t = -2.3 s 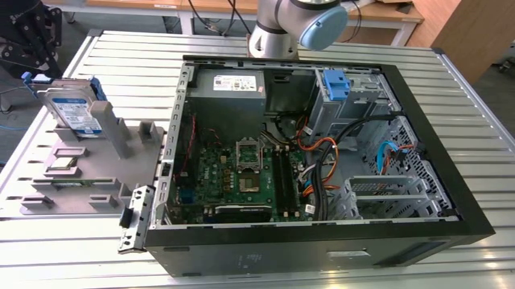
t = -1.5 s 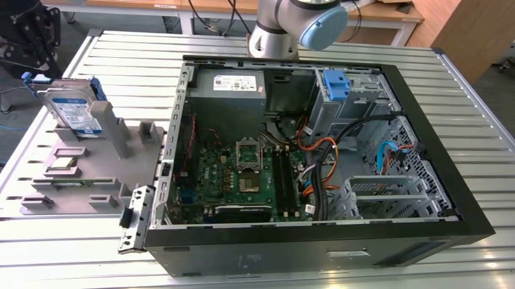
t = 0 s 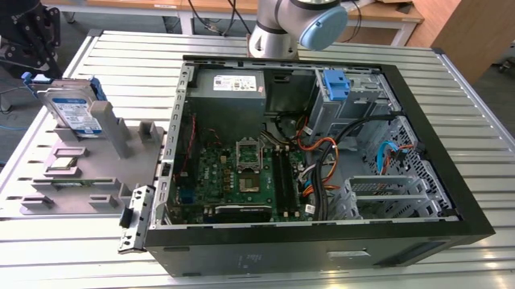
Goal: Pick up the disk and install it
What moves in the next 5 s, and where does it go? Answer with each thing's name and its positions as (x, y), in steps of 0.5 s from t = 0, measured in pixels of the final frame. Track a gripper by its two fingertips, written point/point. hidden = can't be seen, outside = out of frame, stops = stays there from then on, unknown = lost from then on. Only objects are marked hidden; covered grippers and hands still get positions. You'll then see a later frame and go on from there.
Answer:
gripper: (56, 84)/(56, 84) (57, 84)/(56, 85) (57, 84)/(56, 85) (57, 84)/(56, 85) (59, 82)/(54, 88) (61, 78)/(51, 91) (62, 77)/(50, 92) (63, 78)/(51, 93) (64, 80)/(53, 95) (66, 83)/(54, 98) (67, 84)/(56, 99)

